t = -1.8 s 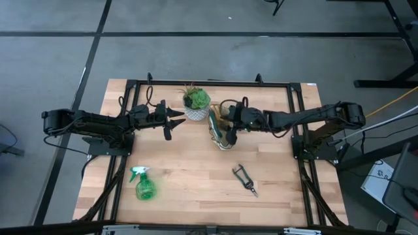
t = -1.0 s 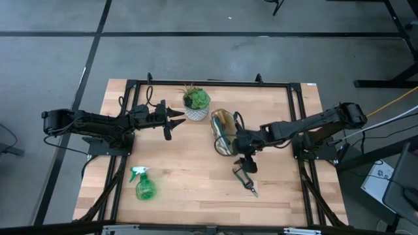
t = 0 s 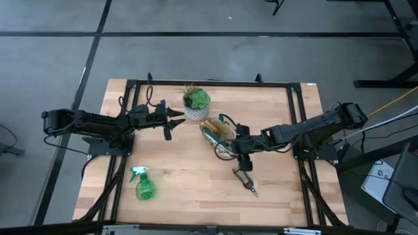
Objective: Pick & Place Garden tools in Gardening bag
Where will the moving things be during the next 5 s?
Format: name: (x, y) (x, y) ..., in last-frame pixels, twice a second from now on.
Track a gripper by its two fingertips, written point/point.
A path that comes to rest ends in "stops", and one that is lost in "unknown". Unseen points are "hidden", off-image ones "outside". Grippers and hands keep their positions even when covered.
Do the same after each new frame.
robot's right gripper: (231, 156)/(231, 147) (246, 167)/(246, 158) (253, 178)/(253, 168) (254, 183)/(255, 173) (255, 187)/(257, 178) (252, 183)/(254, 175) (243, 177)/(246, 169) (239, 179)/(240, 170) (238, 180)/(240, 172) stops

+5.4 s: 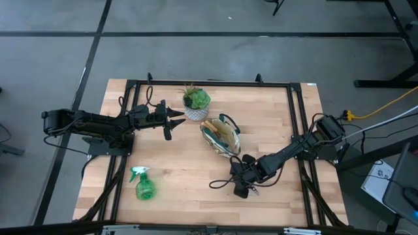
dark green pruning shears: (246, 179) (246, 175) (248, 168) (250, 162) (244, 149) (234, 136) (221, 133) (219, 132) (218, 128) stops
robot's right gripper: (236, 181)/(238, 174) (238, 179)/(238, 178) (244, 179)/(244, 178) (247, 175)/(247, 175) (241, 156)/(241, 156) (232, 136)/(232, 135) (214, 137)/(214, 137) (214, 135)/(214, 135) (215, 126)/(215, 126) (219, 123)/(219, 123) (222, 126)/(222, 126)

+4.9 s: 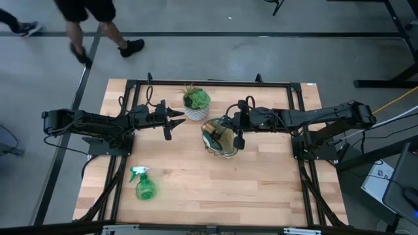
robot's left gripper: (185, 114)/(186, 120) (185, 114)/(186, 119) (185, 114)/(186, 120) (185, 114)/(186, 119) (185, 114)/(186, 120) (185, 114)/(186, 119) (185, 118)/(186, 123) (185, 118)/(186, 123) (184, 114)/(186, 119) (184, 115)/(186, 119) (188, 121)/(189, 127)
robot's right gripper: (221, 125)/(221, 125) (224, 134)/(224, 134) (228, 137)/(228, 137) (239, 144)/(240, 139) (240, 146)/(242, 139) (239, 146)/(240, 139) (245, 153)/(244, 146) (255, 155)/(253, 148) (256, 159)/(254, 152) (260, 161)/(256, 155) (260, 161)/(256, 154)

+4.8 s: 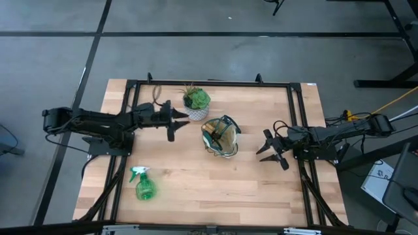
green spray bottle: (144, 184) (144, 184) (144, 184) (144, 184) (144, 184) (157, 178) (178, 168) (190, 165) (190, 167) (190, 164) (191, 160)
robot's left gripper: (189, 117)/(190, 122) (183, 133)/(183, 139) (164, 160)/(165, 165) (143, 172)/(146, 177) (129, 175)/(133, 179) (143, 174)/(146, 179) (174, 158)/(176, 163) (192, 153)/(192, 159) (204, 161)/(203, 167) (193, 180)/(191, 186) (175, 170)/(175, 176)

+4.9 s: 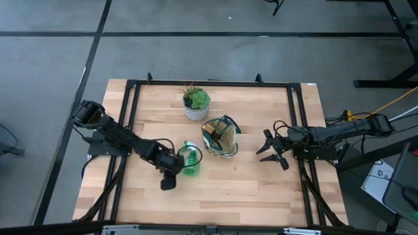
green spray bottle: (191, 160) (191, 160) (190, 158) (191, 149) (191, 149) (191, 149) (191, 149) (182, 150) (178, 150) stops
robot's left gripper: (175, 172)/(175, 178) (180, 175)/(180, 181) (184, 172)/(184, 175) (172, 144)/(172, 144) (183, 140)/(184, 140) (193, 138)/(195, 144) (197, 139)/(199, 147) (190, 145)/(192, 153) (187, 146)/(189, 153) (188, 140)/(190, 146) (182, 143)/(185, 148)

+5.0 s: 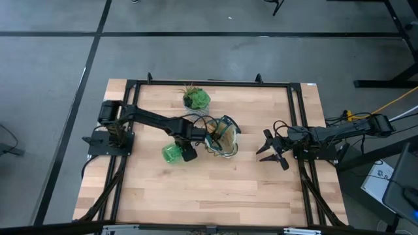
green spray bottle: (178, 148) (176, 148) (175, 148) (175, 144) (185, 131) (175, 126) (159, 125) (159, 125) (156, 127) (151, 134) (162, 137)
robot's left gripper: (182, 144)/(185, 149) (181, 144)/(183, 149) (180, 145)/(182, 150) (183, 141)/(184, 145) (187, 128)/(188, 130) (187, 131)/(187, 131) (166, 119)/(169, 122) (158, 115)/(164, 121) (155, 121)/(161, 126) (153, 133)/(158, 136) (169, 131)/(172, 135)

